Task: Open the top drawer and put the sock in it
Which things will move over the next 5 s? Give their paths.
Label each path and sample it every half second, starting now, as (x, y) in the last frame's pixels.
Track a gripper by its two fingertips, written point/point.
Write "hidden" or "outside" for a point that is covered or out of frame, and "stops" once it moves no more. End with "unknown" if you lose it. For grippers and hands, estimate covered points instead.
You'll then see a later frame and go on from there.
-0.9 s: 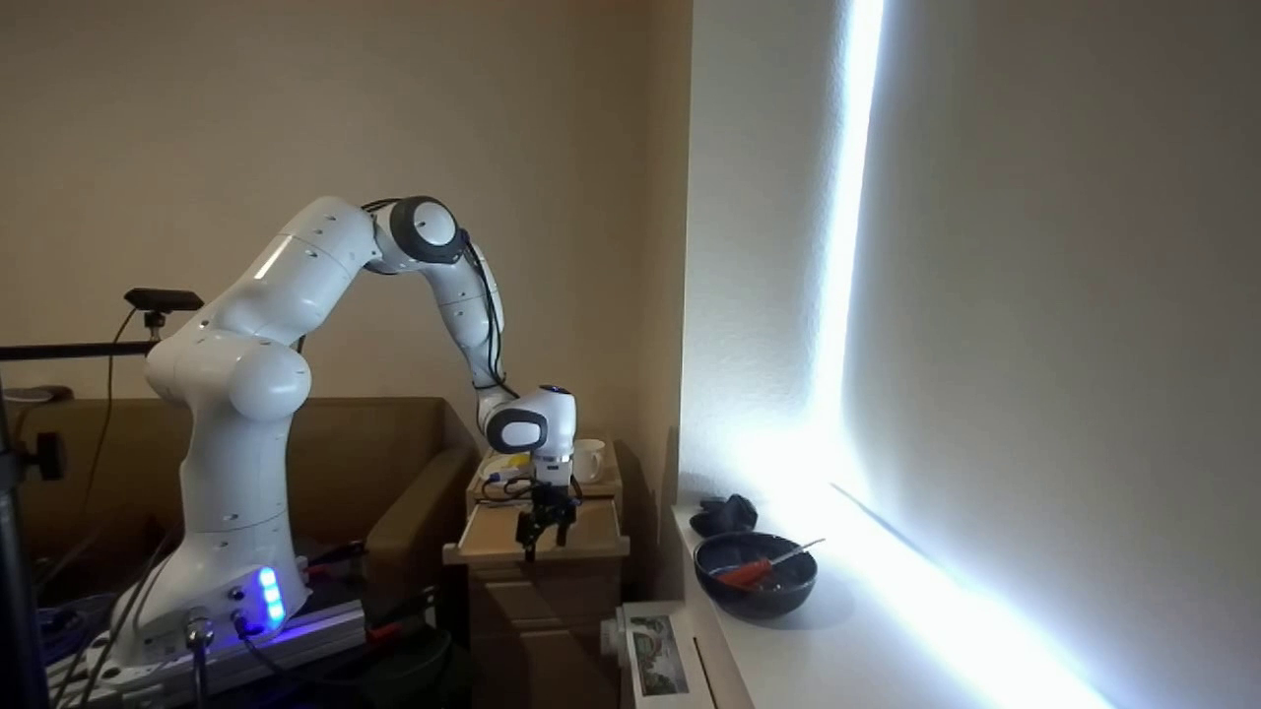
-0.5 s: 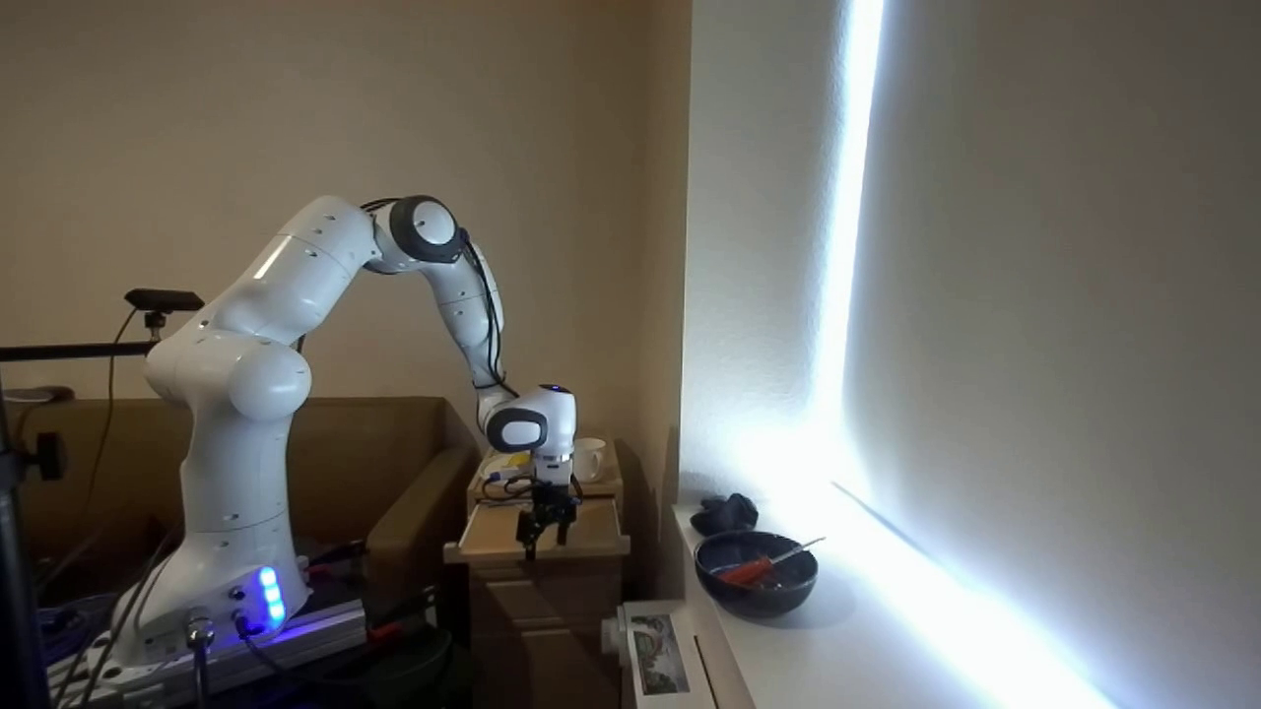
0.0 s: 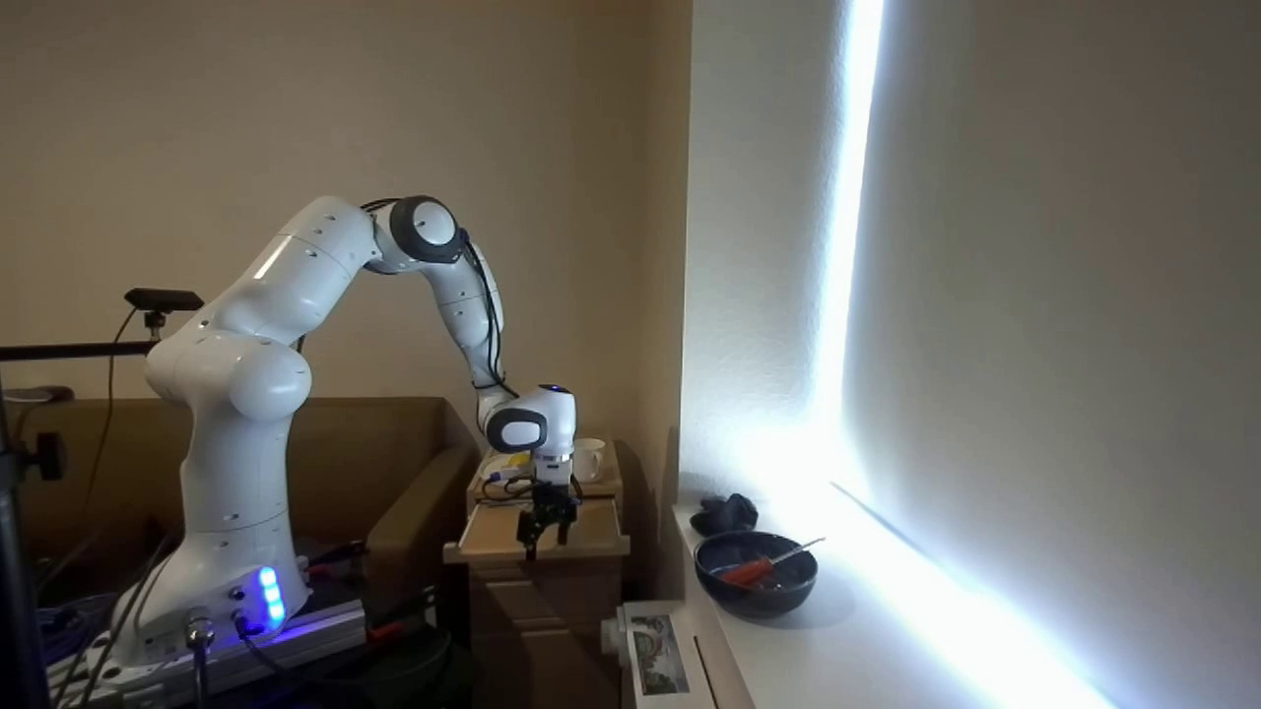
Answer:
dark sock: (725, 516) (725, 516) (725, 516) (730, 517) (734, 517) (739, 518) (737, 518) (723, 520) (665, 528) (600, 532) (560, 523)
gripper: (535, 559)/(563, 543) (562, 524)/(592, 504) (600, 528)/(636, 506) (644, 522)/(685, 504) (691, 516)/(730, 502) (713, 521)/(742, 508) (721, 521)/(729, 517) (714, 523)/(717, 521) (667, 523)/(670, 522) (591, 528)/(594, 526) (549, 519)/(552, 517)

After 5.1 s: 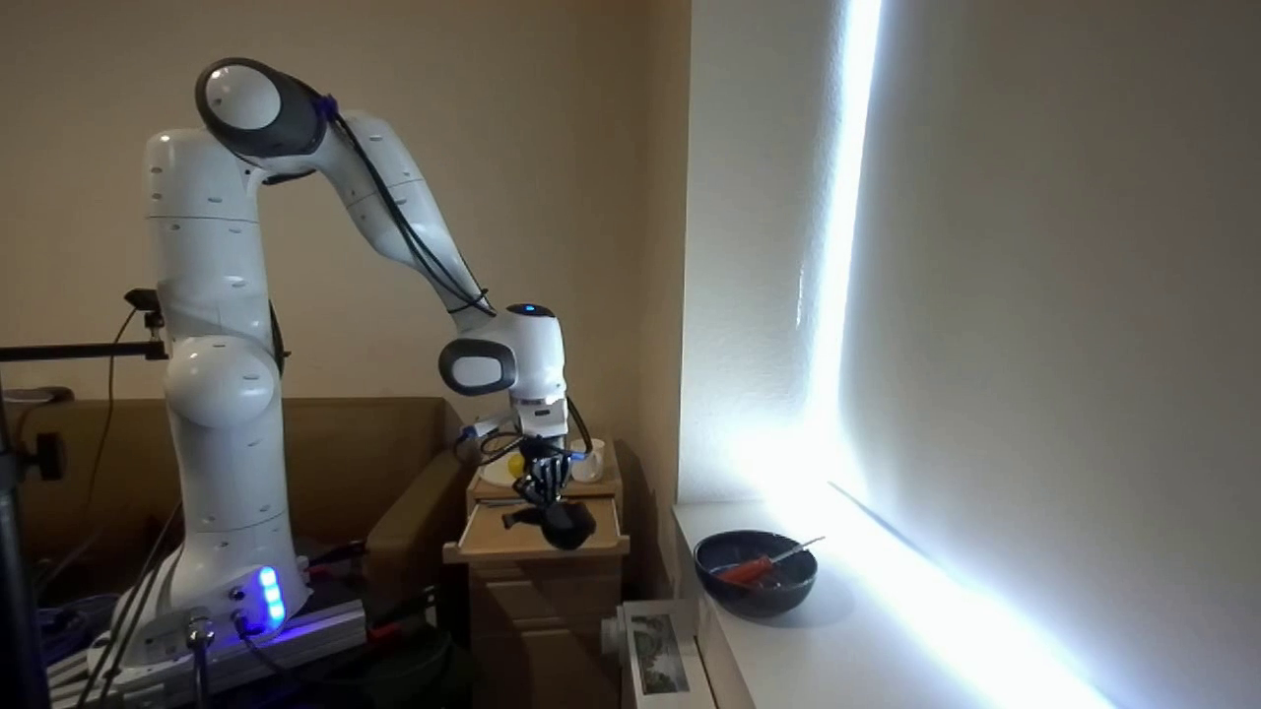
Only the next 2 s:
dark sock: (556, 522) (537, 485) (534, 507) (544, 521) (549, 524)
gripper: (549, 518)/(552, 516) (532, 481)/(534, 479) (529, 505)/(530, 503) (534, 531)/(539, 525) (549, 513)/(559, 497)

